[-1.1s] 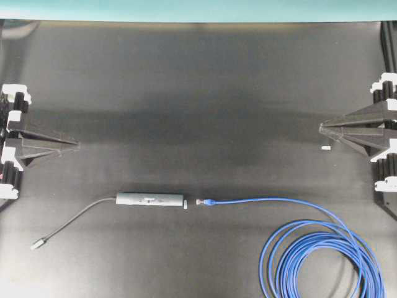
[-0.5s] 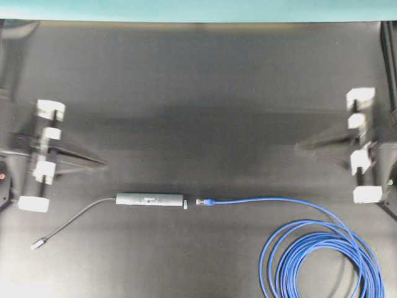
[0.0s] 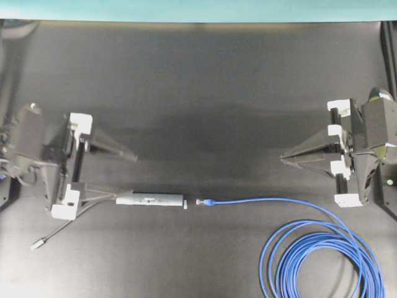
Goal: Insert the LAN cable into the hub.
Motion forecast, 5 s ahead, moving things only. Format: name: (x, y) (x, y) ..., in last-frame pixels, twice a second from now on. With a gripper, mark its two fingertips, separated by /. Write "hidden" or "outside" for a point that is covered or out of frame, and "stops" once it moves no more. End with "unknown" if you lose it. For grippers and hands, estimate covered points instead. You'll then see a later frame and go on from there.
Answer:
robot's left gripper: (141, 151)/(135, 189) (130, 163)/(125, 196) (144, 177)/(139, 207) (161, 184)/(158, 213) (155, 195)/(154, 208) (155, 193)/(154, 206) (162, 190)/(160, 204) (162, 186)/(160, 200) (161, 186)/(159, 201) (168, 186)/(167, 200) (168, 186)/(167, 200)
robot's right gripper: (281, 162)/(280, 154) (279, 174)/(279, 137) (277, 168)/(277, 132) (277, 168)/(278, 132) (277, 168)/(278, 132) (244, 211)/(242, 176) (215, 221)/(215, 184) (207, 214)/(209, 180) (211, 207)/(212, 198) (200, 207)/(201, 197) (197, 200)/(198, 190)

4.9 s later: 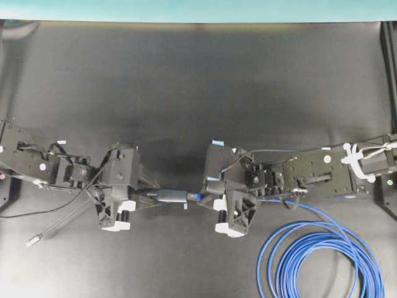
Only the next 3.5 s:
grey USB hub: (153, 194) (153, 191) (155, 192) (158, 193) (158, 193) (156, 193) (160, 193) (162, 192)
robot's left gripper: (168, 186)/(166, 200) (168, 182)/(167, 197) (173, 184)/(172, 198) (176, 184)/(174, 198) (179, 183)/(177, 198) (176, 186)/(174, 200) (177, 187)/(175, 202) (176, 169)/(173, 206)
robot's right gripper: (197, 202)/(198, 192) (195, 200)/(196, 190) (194, 202)/(195, 193) (192, 202)/(192, 192) (190, 201)/(191, 191) (190, 200)/(190, 190) (186, 210)/(189, 176) (188, 213)/(191, 176)

